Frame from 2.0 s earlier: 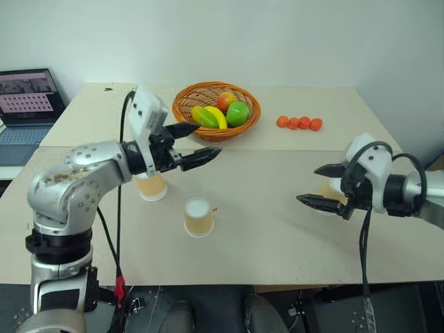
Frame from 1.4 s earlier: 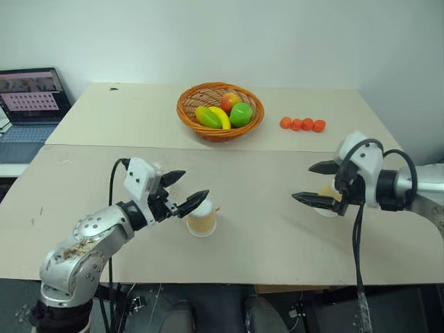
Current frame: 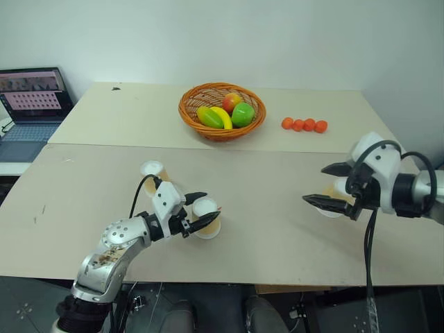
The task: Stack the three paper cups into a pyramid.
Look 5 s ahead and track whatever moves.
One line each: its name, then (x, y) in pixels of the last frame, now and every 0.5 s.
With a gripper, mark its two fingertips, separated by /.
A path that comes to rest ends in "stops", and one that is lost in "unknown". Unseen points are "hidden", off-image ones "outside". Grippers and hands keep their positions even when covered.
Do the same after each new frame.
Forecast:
yellow and white paper cup: (206, 217) (226, 205) (250, 195) (268, 189) (267, 197) stops
yellow and white paper cup: (157, 179) (157, 179) (157, 179) (157, 179) (157, 179) (157, 179) (157, 179) (157, 179) (157, 179) (159, 175) (177, 168)
left gripper: (207, 194)/(221, 212) (231, 181)/(242, 200) (258, 172)/(267, 191) (279, 166)/(286, 187) (279, 175)/(285, 197) (273, 153)/(285, 179) (232, 70)/(259, 88) (139, 125)/(171, 123) (138, 156)/(167, 156) (151, 164)/(176, 167) (171, 158)/(194, 163)
right gripper: (321, 171)/(302, 197) (325, 174)/(304, 199) (329, 177)/(305, 202) (333, 180)/(306, 205) (336, 181)/(307, 204) (334, 180)/(306, 204) (319, 174)/(295, 198) (291, 171)/(273, 196) (291, 174)/(274, 198) (296, 174)/(278, 199) (301, 175)/(281, 200)

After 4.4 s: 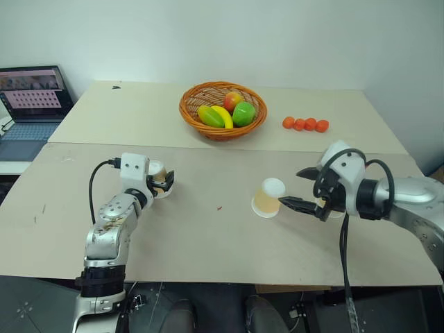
yellow and white paper cup: (157, 179) (167, 161) (218, 196) (239, 196) (242, 199) (245, 201) (247, 203) (245, 202) stops
left gripper: (148, 167)/(173, 170) (159, 152)/(184, 154) (217, 181)/(232, 200) (238, 180)/(253, 201) (247, 167)/(261, 191) (257, 154)/(269, 180) (266, 140)/(278, 169) (263, 140)/(273, 171) (260, 140)/(269, 173) (255, 143)/(262, 177) (248, 140)/(258, 172)
right gripper: (296, 174)/(277, 198) (298, 174)/(280, 199) (309, 177)/(288, 201) (327, 181)/(301, 205) (330, 181)/(303, 205) (333, 182)/(306, 205) (334, 181)/(307, 204) (350, 189)/(320, 204) (365, 197)/(333, 203) (363, 201)/(331, 203) (351, 188)/(321, 190)

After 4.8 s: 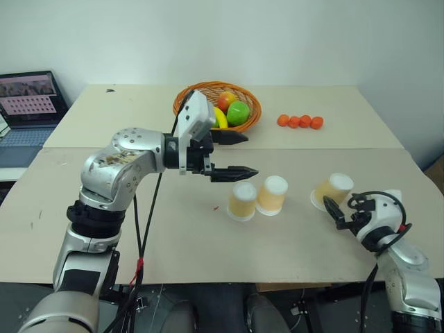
yellow and white paper cup: (332, 194) (329, 190) (329, 190) (321, 168) (313, 145) (293, 144) (278, 160) (264, 175) (266, 165) (268, 161) (267, 166)
left gripper: (249, 139)/(259, 172) (247, 142)/(258, 173) (241, 144)/(251, 176) (229, 154)/(239, 186) (216, 165)/(226, 196) (216, 171)/(225, 202) (220, 171)/(229, 202) (225, 172)/(234, 203) stops
right gripper: (354, 194)/(324, 196) (346, 180)/(317, 181) (343, 171)/(318, 174) (331, 143)/(307, 154) (318, 115)/(296, 134) (293, 114)/(273, 137) (277, 130)/(259, 152) (261, 147)/(244, 168) (266, 138)/(249, 156) (271, 133)/(253, 149) (270, 139)/(252, 154)

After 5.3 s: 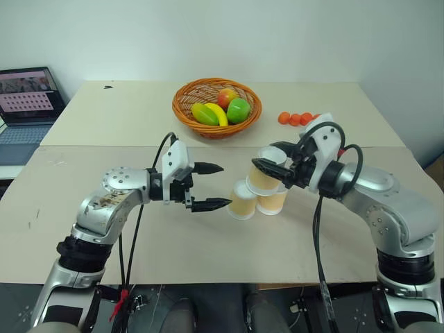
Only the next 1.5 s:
left gripper: (224, 169)/(233, 200) (226, 169)/(234, 200) (216, 160)/(228, 189) (208, 153)/(222, 180)
right gripper: (269, 144)/(251, 160) (272, 146)/(249, 166) (329, 144)/(303, 161) (373, 146)/(343, 162)

